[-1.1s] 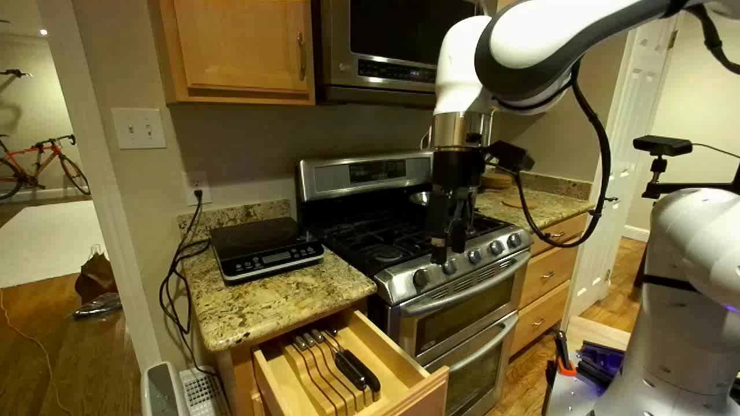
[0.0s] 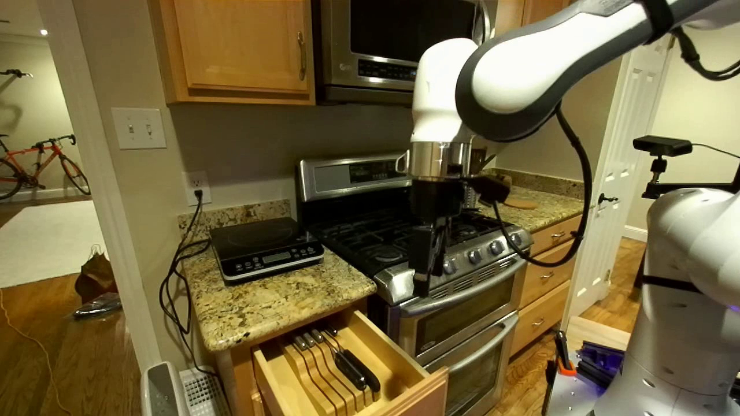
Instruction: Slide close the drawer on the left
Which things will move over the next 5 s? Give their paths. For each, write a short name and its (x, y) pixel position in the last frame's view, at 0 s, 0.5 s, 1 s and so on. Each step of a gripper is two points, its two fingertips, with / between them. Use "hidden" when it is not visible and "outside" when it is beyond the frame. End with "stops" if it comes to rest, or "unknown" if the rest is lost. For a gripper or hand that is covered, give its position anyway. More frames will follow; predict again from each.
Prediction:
wooden drawer with knives: (346, 377) (346, 377) (346, 377) (346, 377) (346, 377) (346, 377) (346, 377) (346, 377) (345, 376) (340, 373) (330, 369)
gripper: (434, 273)/(421, 291) (403, 323)/(396, 357) (402, 328)/(397, 363) (389, 343)/(389, 385) (371, 376)/outside (367, 377)/outside (351, 404)/outside (334, 395)/outside (328, 393)/outside (322, 384)/outside (310, 367)/(327, 405)

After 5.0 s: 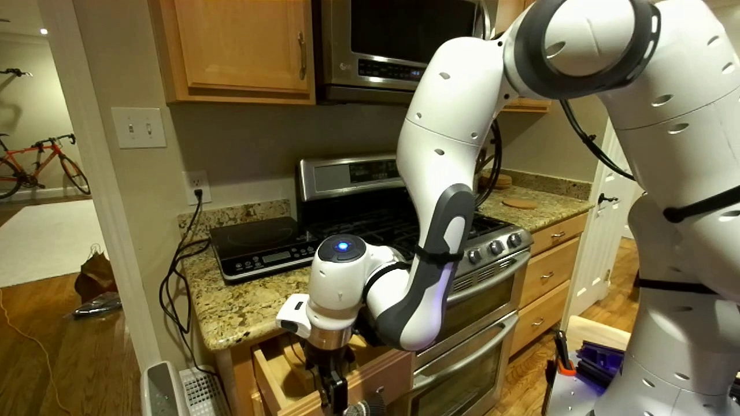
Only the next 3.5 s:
wooden drawer with knives: (330, 369) (321, 362) (317, 358) (316, 357) (316, 357) (316, 357) (315, 356) (310, 351)
gripper: (310, 367)/(327, 405) (295, 346)/(309, 381) (285, 347)/(304, 385) (328, 373)/(341, 412) (354, 373)/(353, 389) (337, 373)/(337, 373) (332, 347)/(330, 348) (327, 346)/(325, 347)

